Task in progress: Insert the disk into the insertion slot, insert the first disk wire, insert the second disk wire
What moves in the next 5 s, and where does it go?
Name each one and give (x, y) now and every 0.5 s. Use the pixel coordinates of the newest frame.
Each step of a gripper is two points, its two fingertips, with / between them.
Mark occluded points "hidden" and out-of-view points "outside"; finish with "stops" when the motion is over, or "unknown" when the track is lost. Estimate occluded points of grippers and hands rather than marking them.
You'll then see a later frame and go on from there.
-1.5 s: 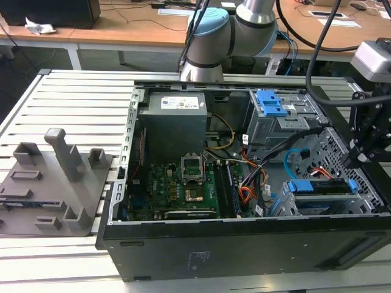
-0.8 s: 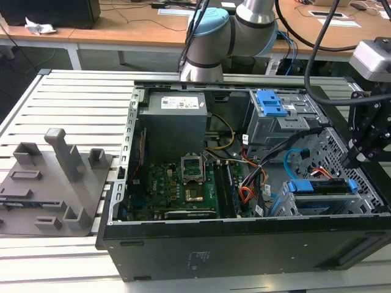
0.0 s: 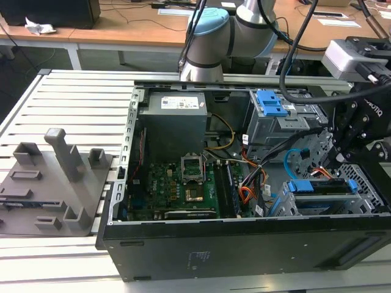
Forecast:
gripper: (328, 163)/(328, 164) (324, 167)/(324, 167) (324, 167)/(324, 167) (324, 167)/(324, 168) (322, 164)/(326, 172) (318, 157)/(325, 170) (312, 146)/(319, 158) (308, 139)/(315, 151) (308, 139)/(315, 151) (305, 140)/(315, 151) (302, 142)/(311, 153)

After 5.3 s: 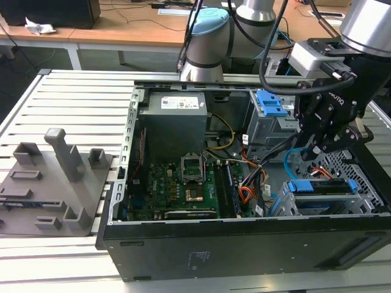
blue SATA cable: (294, 160) (294, 160) (293, 159) (294, 160) (296, 162) (298, 164) (302, 169) (303, 170) (304, 170) stops
gripper: (298, 145)/(307, 156) (298, 146)/(306, 158) (301, 151)/(303, 153) (301, 151)/(303, 153) (307, 151)/(309, 154) (312, 162)/(314, 165) (317, 172)/(320, 176) (322, 176)/(324, 179) stops

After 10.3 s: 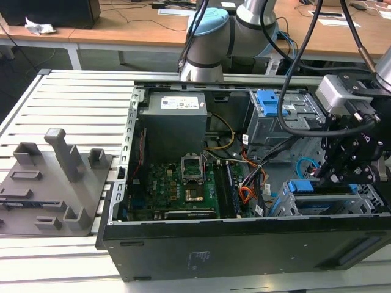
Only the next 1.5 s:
gripper: (322, 175)/(325, 182) (329, 164)/(333, 172) (334, 157)/(338, 165) (335, 158)/(338, 164)

